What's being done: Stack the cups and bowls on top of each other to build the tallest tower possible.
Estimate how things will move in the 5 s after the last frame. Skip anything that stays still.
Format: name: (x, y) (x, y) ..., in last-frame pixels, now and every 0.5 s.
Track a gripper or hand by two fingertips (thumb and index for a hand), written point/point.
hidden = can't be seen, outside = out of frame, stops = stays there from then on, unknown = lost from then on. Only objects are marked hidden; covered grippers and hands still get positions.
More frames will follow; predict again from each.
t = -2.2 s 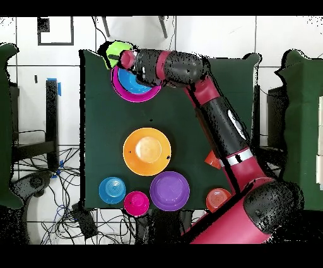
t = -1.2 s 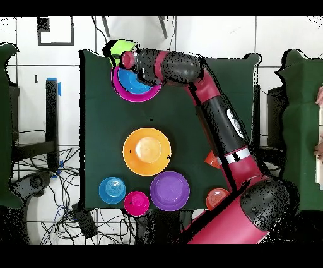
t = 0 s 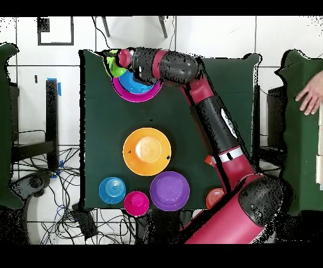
green cup: (117, 63) (118, 55) (118, 54) (120, 55) (128, 56) (136, 53) (140, 53) (141, 49) (137, 46) (130, 43) hidden
human hand on the right: (296, 100)/(300, 110) (286, 70)/(284, 77) outside outside outside outside outside outside outside outside outside
gripper: (107, 52)/(112, 53) (105, 57)/(113, 57) (106, 58)/(114, 57) (107, 57)/(115, 55) (118, 56)/(124, 52) (131, 53)/(136, 48) (131, 55)/(135, 51) (131, 49)/(136, 46) (125, 48)/(131, 45) (119, 54)/(126, 51) (119, 61)/(126, 57)

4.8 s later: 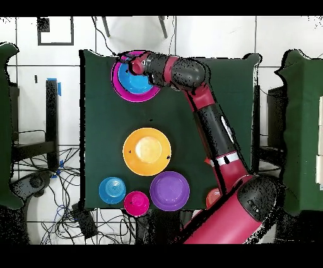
gripper: (119, 58)/(125, 55) (121, 67)/(127, 63) (125, 74)/(132, 68) (129, 66)/(136, 61) (130, 68)/(140, 63) (150, 83)/(161, 77) (185, 88)/(196, 81) (201, 90)/(212, 85) (201, 93)/(212, 89) (199, 101)/(210, 97) (199, 107)/(209, 104)

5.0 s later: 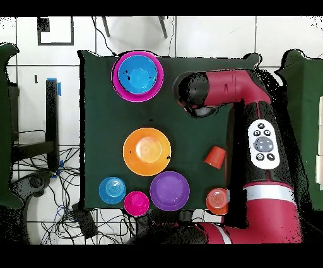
orange bowl: (147, 152) (147, 152) (147, 152) (147, 152) (147, 152) (147, 150) (150, 140) (154, 152) (154, 149) (148, 145) (148, 139)
gripper: (199, 107)/(209, 104) (185, 123)/(195, 121) (161, 135)/(172, 133) (146, 131)/(157, 130) (145, 131)/(155, 129) (157, 137)/(166, 135) (165, 145)/(174, 143) (167, 146)/(176, 144) (167, 145)/(175, 144) (169, 142)/(173, 142) (164, 136)/(173, 136)

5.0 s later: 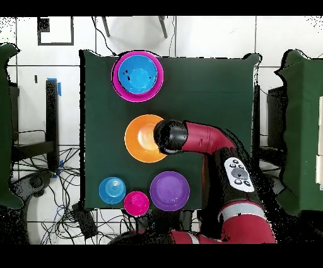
orange bowl: (148, 139) (148, 137) (148, 137) (149, 137) (153, 137) (159, 138) (160, 143) (154, 141) (151, 143) stops
gripper: (164, 136)/(173, 136) (161, 131)/(171, 130) (159, 128)/(169, 128) (165, 134)/(175, 133) (177, 136)/(186, 135) (179, 130)/(188, 131) (170, 121)/(178, 122) (154, 115)/(162, 116) (153, 123)/(153, 123) (159, 128)/(159, 128) (168, 122)/(169, 122)

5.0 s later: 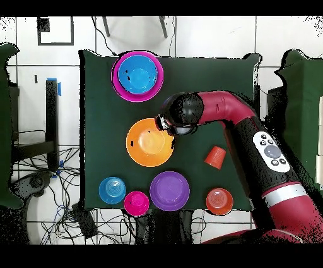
orange bowl: (150, 143) (150, 143) (150, 143) (150, 143) (150, 143) (150, 143) (149, 143) (148, 143) (146, 145) (140, 148) (128, 151)
gripper: (168, 122)/(169, 122) (168, 122)/(178, 119) (168, 123)/(178, 120) (168, 126)/(177, 123) (166, 130)/(175, 127) (166, 134)/(175, 131) (167, 133)/(167, 133) (167, 133)/(167, 133) (166, 137)/(166, 137) (162, 143)/(162, 143) (150, 145)/(150, 145)

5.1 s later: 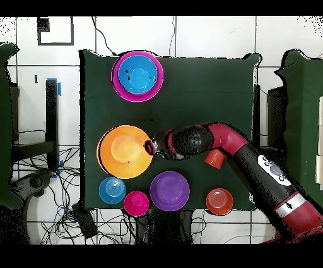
orange bowl: (126, 152) (116, 152) (99, 144) (89, 136) (92, 119) (103, 99) (115, 85) (122, 80) (118, 78) (112, 79) (107, 84)
gripper: (147, 145)/(147, 145) (135, 136)/(135, 136) (118, 126)/(118, 126) (109, 113)/(109, 113) (110, 97)/(110, 97) (121, 76)/(121, 76) (134, 63)/(134, 63) (140, 59)/(140, 59) (136, 57)/(136, 57) (130, 57)/(130, 57) (127, 61)/(127, 61)

